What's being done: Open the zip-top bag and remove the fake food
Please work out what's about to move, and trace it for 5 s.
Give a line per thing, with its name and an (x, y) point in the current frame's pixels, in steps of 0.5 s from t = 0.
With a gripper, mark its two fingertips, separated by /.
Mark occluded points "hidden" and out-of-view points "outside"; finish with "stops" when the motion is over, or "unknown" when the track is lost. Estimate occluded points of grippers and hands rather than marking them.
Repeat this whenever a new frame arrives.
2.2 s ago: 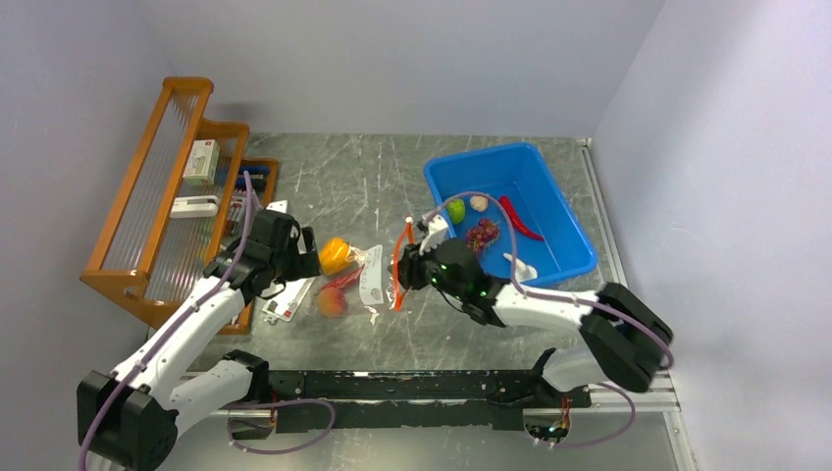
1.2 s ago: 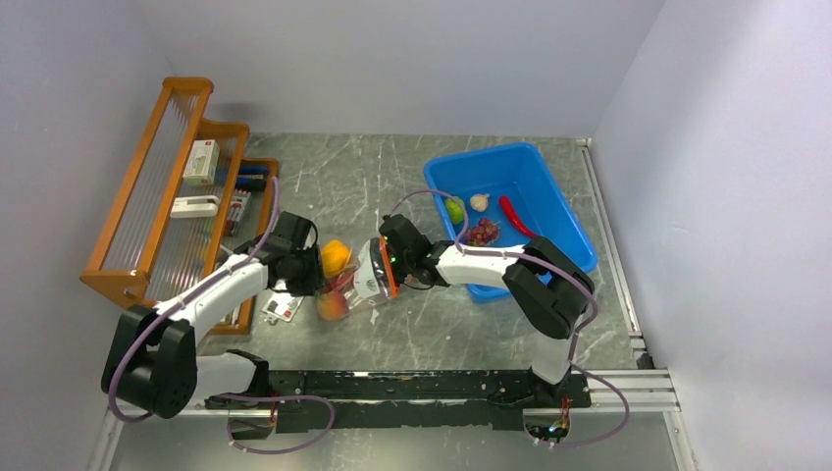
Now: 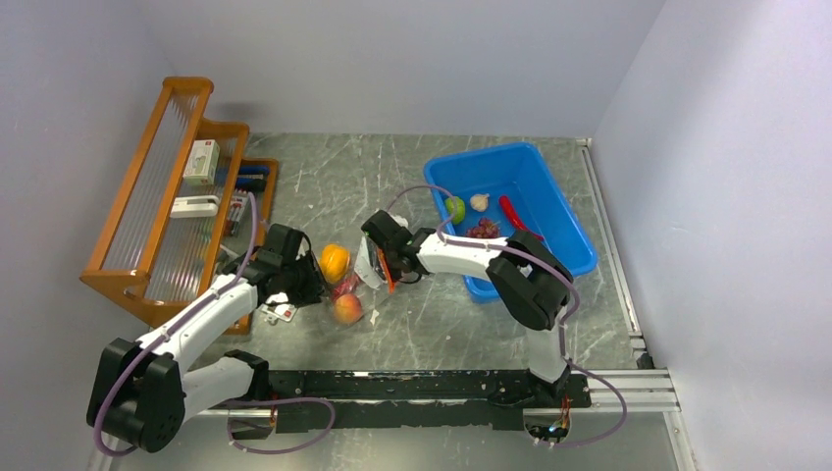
yellow bell pepper: (334, 263) (332, 263) (330, 264) (333, 264) (336, 264) (340, 261) (340, 259) (320, 265) stops
peach: (347, 308) (348, 308) (350, 308) (364, 303) (377, 297) (367, 298) (352, 300) (336, 302) stops
red chili pepper: (351, 281) (352, 282) (354, 282) (370, 281) (385, 280) (380, 272) (373, 264) (374, 265) (386, 273) (390, 274) (395, 272)
robot's left gripper: (321, 299)/(333, 293) (326, 305)/(329, 303) (328, 303)/(328, 303) (322, 298)/(322, 298) (324, 301)/(324, 301) (341, 303)/(341, 303) (328, 295)/(328, 295) (310, 298)/(310, 298) stops
robot's right gripper: (363, 280)/(376, 282) (352, 274)/(367, 277) (355, 275)/(365, 276) (369, 272)/(377, 273) (382, 266)/(390, 267) (375, 264)/(381, 263) (369, 263)/(375, 261) (369, 262)/(375, 261) (382, 273)/(388, 274) (387, 264)/(393, 265) (394, 264)/(401, 267)

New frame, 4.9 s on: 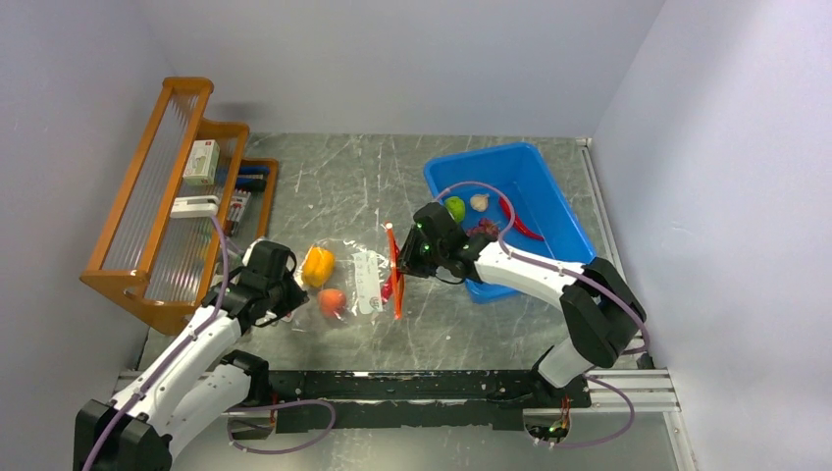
red chili pepper: (394, 275) (397, 267) (425, 253) (459, 236) (516, 225) (510, 234) stops
robot's left gripper: (307, 297)/(307, 297) (307, 297)/(307, 297) (305, 295)/(305, 295) (300, 299)/(311, 291) (288, 279)/(314, 263) (278, 252)/(311, 245) (278, 256)/(311, 251) stops
robot's right gripper: (393, 266)/(400, 269) (400, 258)/(407, 260) (416, 232)/(424, 233) (468, 199)/(477, 198) (522, 197)/(530, 197) (505, 223)/(512, 219) (504, 219)/(516, 212) (497, 182)/(535, 181) (432, 218)/(460, 200) (412, 280)/(434, 254) (413, 282)/(429, 264)

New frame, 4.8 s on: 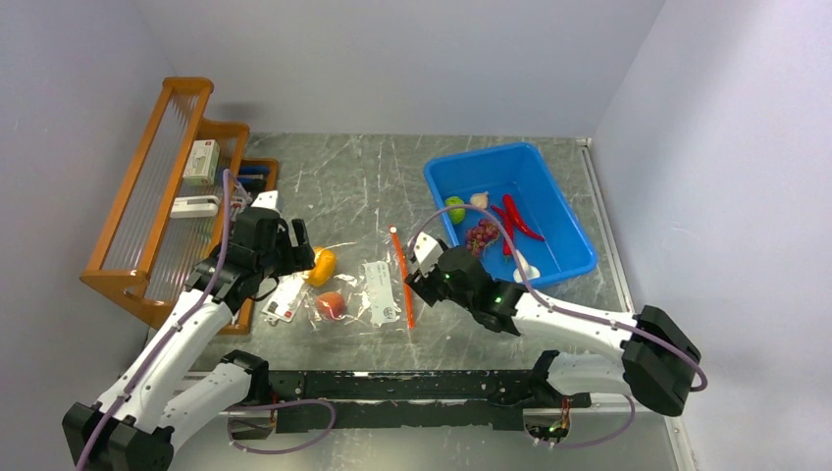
clear zip-top bag with orange zipper: (358, 286) (354, 286) (345, 285) (342, 290) (340, 295) (341, 298) (347, 298) (347, 299) (347, 299) (347, 297) (346, 289)
peach: (330, 304) (328, 306) (324, 307) (322, 310) (319, 313) (328, 320) (335, 321) (335, 321) (338, 319) (339, 315) (334, 303)
robot's left gripper: (279, 259)/(313, 254) (279, 260)/(312, 254) (286, 292)/(316, 278) (278, 298)/(305, 277) (283, 314)/(307, 293) (311, 312)/(314, 309) (312, 296)/(326, 285) (321, 307)/(334, 300) (327, 330)/(339, 322) (334, 322)/(341, 317) (323, 306)/(324, 305)
robot's right gripper: (416, 281)/(433, 261) (405, 278)/(423, 263) (387, 276)/(405, 267) (376, 283)/(391, 273) (363, 299)/(375, 291) (347, 300)/(358, 294) (351, 306)/(365, 301) (351, 307)/(364, 301) (347, 313)/(359, 306) (346, 315)/(359, 306) (354, 305)/(369, 298)

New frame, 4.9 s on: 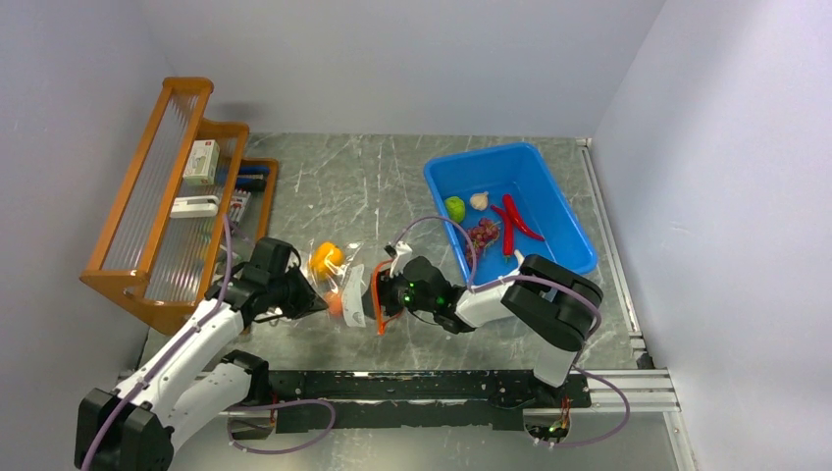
robot's left gripper: (325, 306)/(326, 305) (310, 287)/(321, 280) (316, 309)/(320, 307) (324, 311)/(328, 309) (321, 311)/(325, 309) (319, 309)/(322, 307) (315, 309)/(319, 306) (314, 314)/(318, 311) (315, 305)/(327, 296) (292, 274)/(321, 260) (270, 255)/(307, 248)
robot's right gripper: (354, 306)/(369, 299) (354, 304)/(368, 297) (349, 304)/(365, 296) (329, 295)/(348, 287) (326, 303)/(348, 292) (333, 308)/(353, 297) (342, 296)/(361, 287) (370, 288)/(391, 281) (380, 270)/(403, 262) (434, 245)/(461, 241) (492, 217)/(517, 221)

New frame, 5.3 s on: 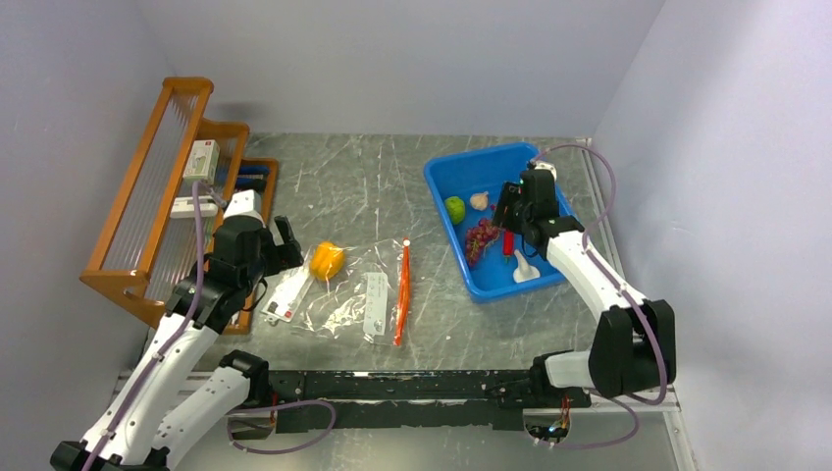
yellow bell pepper: (326, 261) (326, 261) (326, 261) (326, 261) (326, 261) (326, 261) (326, 261) (326, 261) (329, 268) (333, 275) (336, 280)
garlic bulb: (478, 202) (472, 199) (457, 193) stops
robot's left gripper: (260, 254)/(298, 245) (262, 255)/(300, 247) (263, 256)/(301, 248) (264, 256)/(302, 249) (263, 256)/(301, 248) (264, 256)/(301, 248) (265, 257)/(303, 250) (269, 258)/(306, 251) (278, 262)/(313, 251) (302, 262)/(321, 253) (302, 289)/(321, 279)
robot's right gripper: (495, 216)/(518, 222) (495, 185)/(515, 194) (484, 184)/(509, 196) (470, 193)/(488, 196) (421, 269)/(433, 242) (410, 295)/(418, 275) (408, 301)/(413, 289) (407, 300)/(414, 290) (389, 293)/(398, 283) (373, 296)/(385, 283) (359, 301)/(374, 286)

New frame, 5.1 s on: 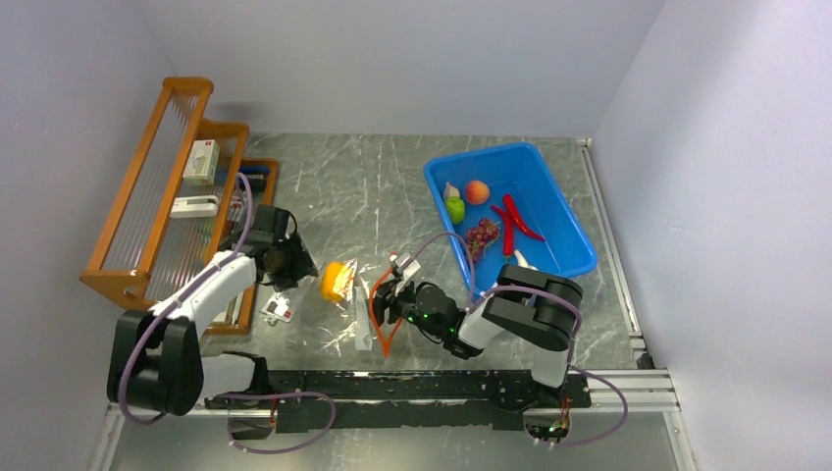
clear zip-top bag with orange zipper: (351, 307) (355, 308) (354, 305) (357, 296) (361, 293) (364, 292) (367, 291) (369, 298) (372, 307) stops
yellow bell pepper: (337, 281) (337, 281) (344, 278) (346, 271) (354, 269) (354, 264) (358, 263) (365, 272) (368, 282) stops
robot's left gripper: (298, 285)/(317, 274) (326, 268)/(331, 265) (331, 292)/(333, 291) (321, 260)/(327, 257) (334, 278)/(339, 275) (328, 279)/(335, 276) (332, 251)/(340, 246) (343, 275)/(350, 270) (337, 280)/(344, 275) (308, 282)/(326, 269) (309, 318)/(326, 303)
robot's right gripper: (358, 300)/(375, 286) (366, 299)/(381, 289) (351, 293)/(368, 288) (351, 288)/(371, 287) (345, 273)/(366, 273) (341, 273)/(369, 270) (346, 275)/(374, 269) (345, 275)/(376, 266) (350, 294)/(379, 284) stops

